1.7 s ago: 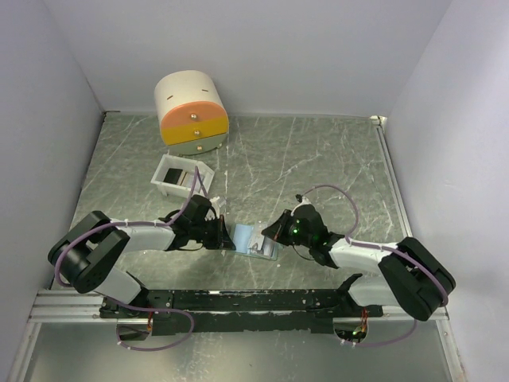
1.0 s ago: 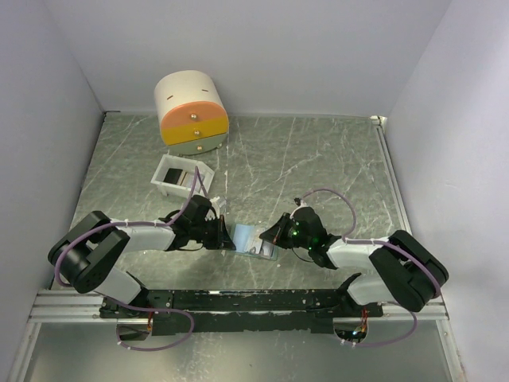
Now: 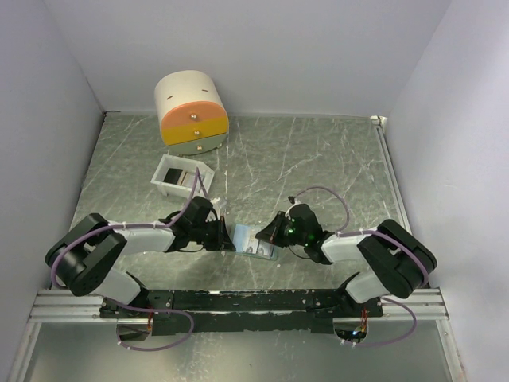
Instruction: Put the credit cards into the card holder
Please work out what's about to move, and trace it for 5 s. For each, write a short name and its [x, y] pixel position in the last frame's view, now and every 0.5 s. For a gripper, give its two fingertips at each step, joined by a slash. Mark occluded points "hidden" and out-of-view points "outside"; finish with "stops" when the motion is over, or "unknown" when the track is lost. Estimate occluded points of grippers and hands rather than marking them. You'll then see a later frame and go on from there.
green card holder: [255, 242] [255, 242] [255, 242] [255, 242] [255, 241] [255, 241] [257, 241] [257, 242] [258, 242] [264, 242] [266, 241]
robot's left gripper: [235, 249]/[235, 249] [226, 246]/[229, 246] [226, 241]/[231, 240] [227, 246]/[231, 245] [229, 247]/[232, 246] [229, 247]/[231, 246] [225, 241]/[234, 239] [227, 238]/[237, 236] [231, 233]/[241, 232] [239, 232]/[245, 230] [246, 231]/[249, 230]
robot's right gripper: [256, 236]/[257, 236] [256, 233]/[264, 236] [253, 235]/[263, 238] [247, 234]/[257, 238] [244, 235]/[253, 238] [242, 237]/[251, 239] [257, 224]/[268, 226] [274, 232]/[285, 234] [278, 237]/[285, 238] [281, 239]/[284, 239] [281, 241]/[284, 241]

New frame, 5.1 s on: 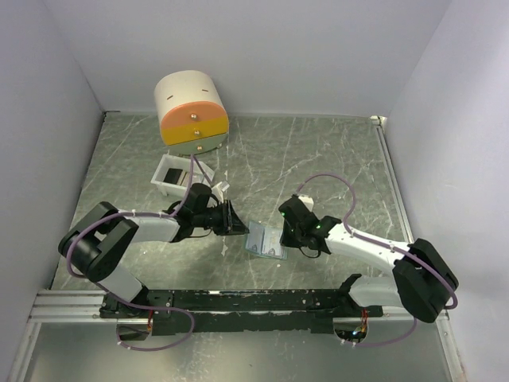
green card holder: [266, 241] [256, 242] [233, 240] [237, 242] [239, 243] stops
white patterned credit card: [255, 238] [245, 239] [221, 238] [225, 241] hidden hidden hidden hidden hidden hidden hidden
robot's left gripper: [246, 232]/[249, 231] [237, 231]/[237, 231] [214, 232]/[214, 232] [222, 234]/[225, 233] [230, 233]/[234, 231] [232, 235]/[235, 233] [232, 237]/[235, 236] [234, 238]/[235, 237] stops
robot's right gripper: [281, 241]/[284, 241] [269, 239]/[272, 240] [254, 243]/[256, 243] [250, 240]/[252, 240] [250, 239]/[252, 239] [250, 239]/[252, 239] [251, 238]/[253, 238] [253, 237]/[255, 238] [248, 236]/[252, 237] [247, 235]/[252, 236] [251, 237]/[255, 237]

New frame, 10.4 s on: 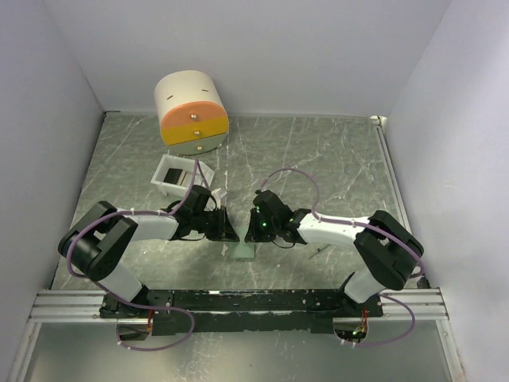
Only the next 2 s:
robot's left gripper: [237, 240]/[238, 240] [237, 240]/[239, 240] [225, 223]/[237, 222] [193, 181]/[214, 185] [183, 195]/[206, 197]
robot's right gripper: [245, 240]/[247, 240] [246, 240]/[248, 240] [247, 230]/[251, 230] [251, 202]/[278, 203] [264, 195]/[293, 199]

